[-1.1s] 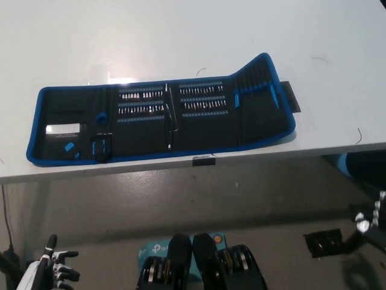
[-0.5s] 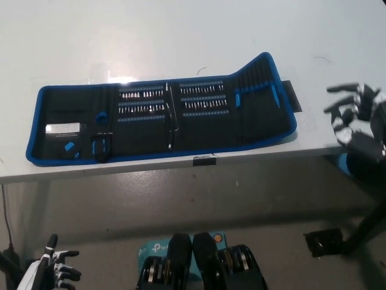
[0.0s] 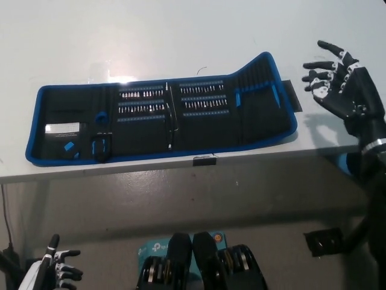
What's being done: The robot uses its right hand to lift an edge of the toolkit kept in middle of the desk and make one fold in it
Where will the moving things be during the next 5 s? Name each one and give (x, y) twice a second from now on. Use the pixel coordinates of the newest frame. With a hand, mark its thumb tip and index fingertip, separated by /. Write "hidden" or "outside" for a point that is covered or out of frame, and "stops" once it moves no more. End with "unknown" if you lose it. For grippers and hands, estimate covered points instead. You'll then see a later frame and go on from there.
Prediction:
black toolkit case with blue trim: (165, 118) (165, 118) (165, 118) (163, 118) (159, 118) (156, 117) (162, 116) (151, 115) (113, 123) (110, 130) (110, 130)
left robot hand: (56, 235)/(80, 253) (58, 235)/(81, 253) (59, 234)/(82, 251) (61, 234)/(85, 251) (62, 233)/(86, 251) (66, 232)/(89, 249) (68, 234)/(91, 251) (70, 235)/(93, 252) (72, 231)/(94, 249) (72, 227)/(95, 245) (72, 227)/(95, 245)
right robot hand: (312, 72)/(318, 43) (282, 94)/(320, 60) (283, 123)/(323, 95) (265, 128)/(303, 99) (250, 126)/(279, 98) (264, 117)/(272, 100) (269, 109)/(275, 98) (243, 91)/(248, 83) (184, 118)/(179, 109) (187, 142)/(180, 128) (187, 148)/(179, 114)

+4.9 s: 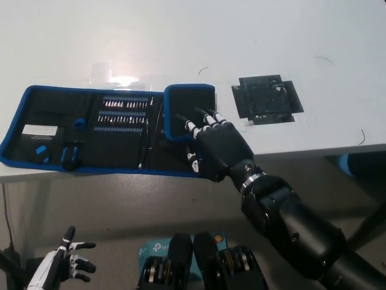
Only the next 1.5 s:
left robot hand: (72, 227)/(95, 245) (71, 229)/(94, 248) (69, 232)/(93, 252) (70, 234)/(93, 253)
right robot hand: (187, 145)/(177, 115) (186, 159)/(189, 109) (203, 135)/(210, 79) (312, 147)/(316, 112)

